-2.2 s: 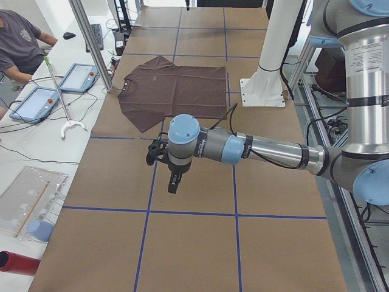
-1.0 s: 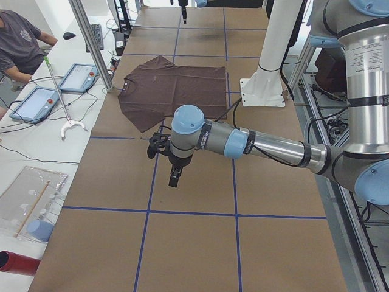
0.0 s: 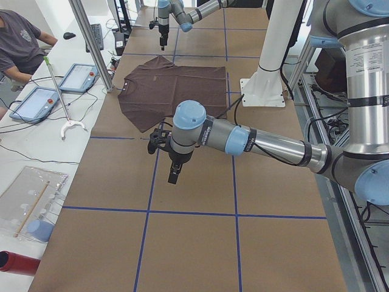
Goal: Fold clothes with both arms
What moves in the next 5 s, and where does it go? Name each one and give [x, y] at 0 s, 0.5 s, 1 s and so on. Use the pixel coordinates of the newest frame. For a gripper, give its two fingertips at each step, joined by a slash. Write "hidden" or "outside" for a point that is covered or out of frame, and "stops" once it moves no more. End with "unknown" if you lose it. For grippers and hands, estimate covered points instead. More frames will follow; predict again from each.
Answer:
robot's left gripper: [172, 181]/[178, 161] [172, 181]/[178, 161] [172, 181]/[178, 161] [172, 181]/[178, 161] [172, 181]/[179, 161] [172, 180]/[179, 160] [172, 180]/[179, 160] [172, 178]/[178, 158] [160, 156]/[168, 138] [149, 140]/[151, 125] [144, 132]/[145, 119]
robot's right gripper: [164, 51]/[166, 46] [161, 56]/[164, 52] [161, 59]/[163, 55] [161, 59]/[163, 56] [161, 57]/[161, 57] [156, 60]/[156, 60] [154, 69]/[154, 69] [152, 71]/[153, 69] [159, 65]/[163, 61] [169, 44]/[173, 42] [175, 36]/[178, 34]

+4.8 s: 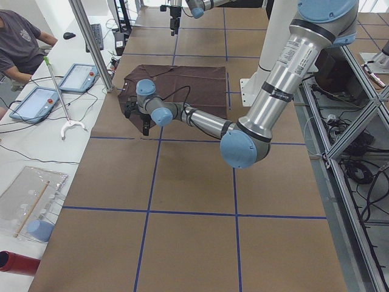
robot's left gripper: [147, 135]/[149, 121] [141, 131]/[143, 119] [140, 133]/[142, 122] [141, 133]/[142, 125] [141, 124]/[141, 123] [143, 109]/[143, 109] [145, 104]/[145, 104] [149, 101]/[149, 101] [152, 98]/[151, 94] [166, 93]/[165, 84] [171, 97]/[170, 88]
robot's right gripper: [173, 37]/[177, 35] [176, 35]/[179, 33] [177, 35]/[179, 33] [177, 34]/[179, 33] [176, 34]/[179, 33] [176, 35]/[179, 33] [177, 35]/[180, 33] [177, 35]/[179, 33] [177, 37]/[179, 35] [197, 54]/[200, 51] [219, 67]/[224, 64]

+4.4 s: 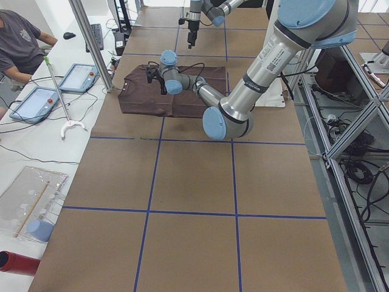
robot's left gripper: [162, 94]/[161, 85] [171, 96]/[170, 87] [171, 100]/[170, 90] [171, 100]/[171, 91] [172, 101]/[171, 92] [173, 100]/[172, 90] [200, 100]/[197, 91] [227, 111]/[222, 103] [230, 117]/[226, 110] stops
robot's right gripper: [190, 49]/[193, 47] [216, 65]/[220, 62] [225, 70]/[228, 67] [225, 70]/[228, 68] [225, 69]/[226, 67] [225, 68]/[225, 68] [225, 66]/[225, 66] stops

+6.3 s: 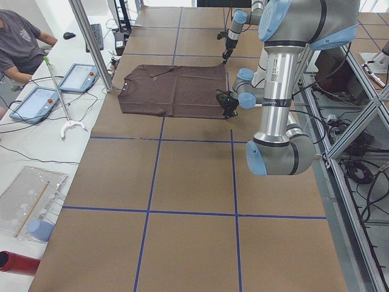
dark brown T-shirt: [174, 91] [174, 91] [174, 91] [174, 91] [174, 90] [177, 89] [182, 88] [177, 88] [168, 89] [164, 89] [163, 89]
robot's left gripper: [226, 119]/[224, 115] [226, 119]/[224, 116] [226, 119]/[224, 116] [226, 119]/[225, 117] [226, 111]/[226, 111] [235, 98]/[235, 97] [235, 92]/[235, 92] [202, 92]/[202, 92] [160, 95]/[160, 95] [144, 104]/[144, 103] [142, 105]/[142, 104]
robot's right gripper: [224, 64]/[224, 64] [224, 64]/[225, 64] [225, 64]/[225, 64] [225, 64]/[225, 64] [225, 64]/[225, 64] [234, 57]/[234, 57] [230, 50]/[230, 50] [205, 50]/[205, 50] [175, 51]/[175, 51] [161, 53]/[161, 53] [161, 55]/[161, 55]

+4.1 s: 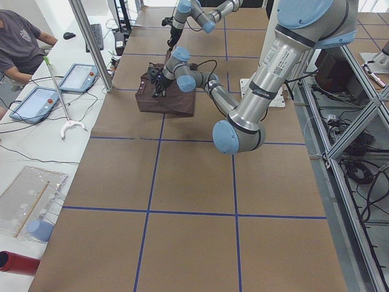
dark brown T-shirt: [166, 89] [164, 89] [163, 89] [164, 89] [164, 89] [164, 89] [164, 89] [164, 89] [164, 89] [173, 86] [185, 83]
robot's left gripper: [154, 97]/[154, 97] [143, 105]/[143, 105] [141, 104]/[141, 103] [141, 104]/[141, 102] [144, 101]/[143, 95] [151, 103]/[150, 96] [152, 104]/[150, 98] stops
robot's right gripper: [170, 51]/[171, 51] [161, 54]/[161, 54] [161, 55]/[161, 55] [161, 55]/[161, 55] [160, 55]/[161, 54] [171, 55]/[175, 52] [188, 63]/[193, 61] [188, 65]/[193, 63] [188, 66]/[192, 63] [190, 65]/[190, 65] [202, 56]/[202, 56]

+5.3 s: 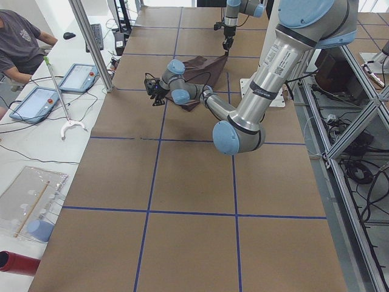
dark brown T-shirt: [193, 80] [205, 80] [206, 80] [206, 80] [206, 80] [203, 83] [193, 90] [181, 96] [170, 102] stops
robot's left gripper: [154, 105]/[152, 99] [161, 98]/[159, 92] [194, 102]/[191, 96] [201, 105]/[198, 100] [198, 104]/[196, 100] [195, 102]/[195, 102] [172, 105]/[172, 105] [137, 110]/[137, 110] [127, 103]/[127, 103] [137, 102]/[136, 97] [139, 103]/[138, 98]
robot's right gripper: [227, 56]/[227, 56] [247, 60]/[248, 58] [228, 55]/[233, 52] [217, 52]/[223, 48] [216, 51]/[223, 48] [216, 51]/[222, 48] [215, 50]/[221, 47] [214, 49]/[220, 46] [211, 56]/[218, 53] [208, 77]/[216, 75] [204, 86]/[211, 84]

